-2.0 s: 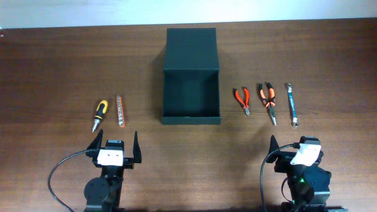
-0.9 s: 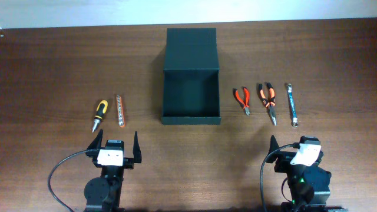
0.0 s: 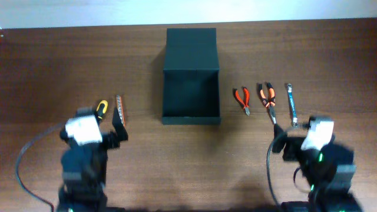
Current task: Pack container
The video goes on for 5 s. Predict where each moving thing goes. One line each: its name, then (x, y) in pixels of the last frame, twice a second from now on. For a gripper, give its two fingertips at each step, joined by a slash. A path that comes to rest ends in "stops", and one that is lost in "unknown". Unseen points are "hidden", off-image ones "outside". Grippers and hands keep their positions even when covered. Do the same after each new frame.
silver wrench: (292, 105) (292, 105) (292, 105) (292, 105) (292, 105) (292, 105) (292, 105) (293, 105) (293, 103) (282, 72) (221, 61)
robot's left gripper: (81, 112)/(117, 107) (95, 79)/(124, 75) (82, 83)/(111, 77) (76, 84)/(106, 77) stops
robot's right gripper: (276, 124)/(309, 125) (284, 75)/(321, 74) (296, 83)/(326, 88) (285, 106)/(307, 107) (290, 106)/(309, 106) (286, 110)/(303, 110) (287, 110)/(296, 110) (291, 111)/(292, 111) (292, 108)/(293, 109) (284, 71)/(284, 71) (211, 59)/(211, 59)

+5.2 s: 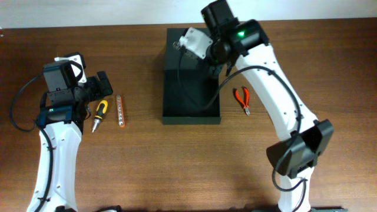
silver wrench: (196, 57) (189, 76) (189, 85) (189, 87) stops
robot's right gripper: (201, 64)/(201, 64) (196, 82)/(196, 82) (192, 83)/(192, 83) (194, 86)/(194, 81) (212, 46)/(219, 37) (291, 57)/(305, 57) (268, 99)/(282, 98) (267, 95)/(286, 92) (261, 105)/(285, 101) (260, 99)/(282, 95) (261, 105)/(280, 104)

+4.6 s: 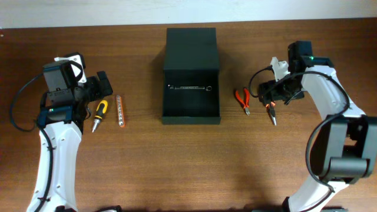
orange and black needle-nose pliers: (269, 103) (269, 103) (269, 103) (269, 103) (269, 103) (269, 103) (269, 103) (269, 103) (269, 103) (271, 88) (256, 62)
robot's right gripper: (261, 100)/(282, 97) (261, 106)/(279, 106) (263, 107)/(280, 106) (258, 107)/(275, 105) (261, 109)/(277, 107) (261, 109)/(277, 105) (261, 107)/(275, 105) (265, 107)/(272, 105) (265, 106)/(271, 106) (267, 98)/(273, 98) (262, 58)/(268, 57)

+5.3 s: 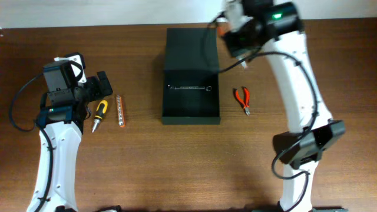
orange and black needle-nose pliers: (231, 45) (193, 74) (192, 81) (191, 88) (190, 95) stops
robot's right gripper: (224, 47)/(230, 44) (194, 79)/(196, 74) (194, 88)/(194, 83) (190, 93)/(190, 89) (189, 99)/(190, 91) (189, 77)/(192, 62) (256, 47)/(269, 40) (248, 97)/(259, 95) (241, 105)/(253, 102) (242, 107)/(252, 105) (241, 108)/(247, 106)

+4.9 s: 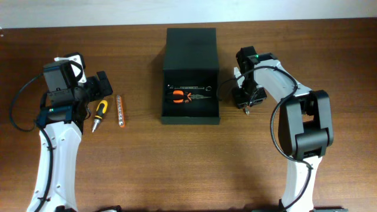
small red cutting pliers: (243, 101) (243, 101) (243, 94) (239, 66) (208, 70) (190, 102) (191, 112) stops
robot's left gripper: (75, 84)/(106, 77) (75, 84)/(106, 77) (75, 84)/(106, 77) (75, 84)/(106, 77) (75, 84)/(106, 77) (75, 84)/(106, 77) (75, 84)/(106, 77) (75, 84)/(106, 77) (76, 84)/(106, 77) (93, 108)/(120, 100) (86, 121)/(112, 119)
robot's right gripper: (240, 108)/(248, 106) (243, 108)/(245, 107) (243, 105)/(246, 105) (246, 71)/(248, 70) (203, 74)/(204, 72) (197, 106)/(198, 104) (196, 120)/(197, 112) (194, 106)/(196, 96) (229, 54)/(243, 44) (320, 40)/(346, 46) (327, 46)/(354, 57)

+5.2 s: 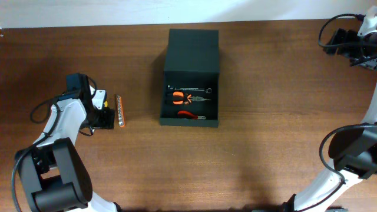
yellow and black screwdriver: (100, 115) (100, 115) (100, 115) (100, 115) (100, 115) (101, 116) (101, 116) (101, 96) (136, 66) (192, 74) (193, 83)
robot's left gripper: (88, 123)/(109, 123) (68, 111)/(97, 111) (71, 112)/(97, 113) (87, 107)/(108, 113) (89, 116)/(108, 120) (93, 117)/(103, 120) (96, 118)/(101, 119) (91, 100)/(95, 101) (139, 51)/(143, 55) (194, 74)/(195, 79) (189, 83)/(190, 88)
robot's right gripper: (325, 49)/(351, 59) (322, 50)/(347, 60) (319, 55)/(343, 66) (318, 63)/(339, 73) (317, 65)/(338, 75) stops

